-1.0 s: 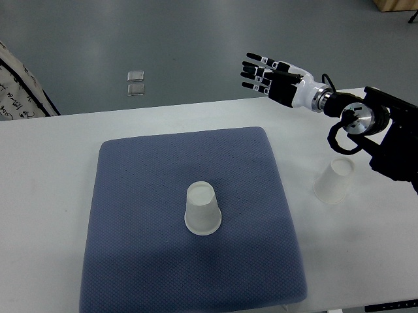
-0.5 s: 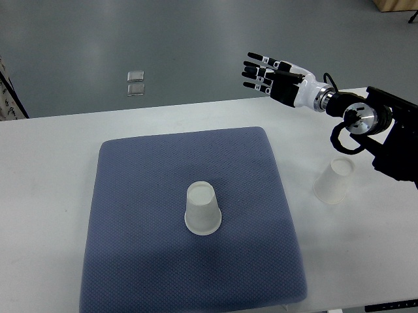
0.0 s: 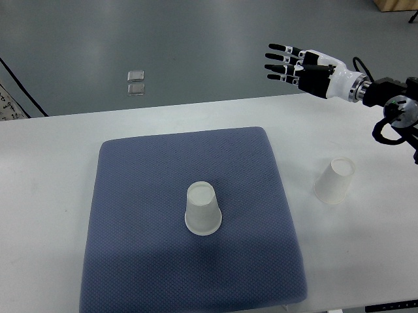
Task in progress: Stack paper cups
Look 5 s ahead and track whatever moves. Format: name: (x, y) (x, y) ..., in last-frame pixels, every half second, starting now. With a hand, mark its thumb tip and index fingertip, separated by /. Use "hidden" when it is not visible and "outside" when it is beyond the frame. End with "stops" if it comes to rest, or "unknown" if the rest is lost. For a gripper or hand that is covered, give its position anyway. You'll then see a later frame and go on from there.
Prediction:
white paper cup: (334, 181) (334, 181) (334, 181) (334, 181) (331, 177) (325, 166) (277, 160) (216, 167) (198, 173) (199, 183) (201, 192)
five-fingered robot hand: (296, 71)/(269, 46) (305, 104)/(293, 68) (320, 137)/(301, 103) (335, 169)/(308, 138) (341, 185)/(312, 158) (333, 174)/(311, 155) (290, 166)/(262, 152) (233, 170)/(197, 162) (213, 176)/(178, 170) (213, 185)/(179, 180) (218, 188)/(173, 178)

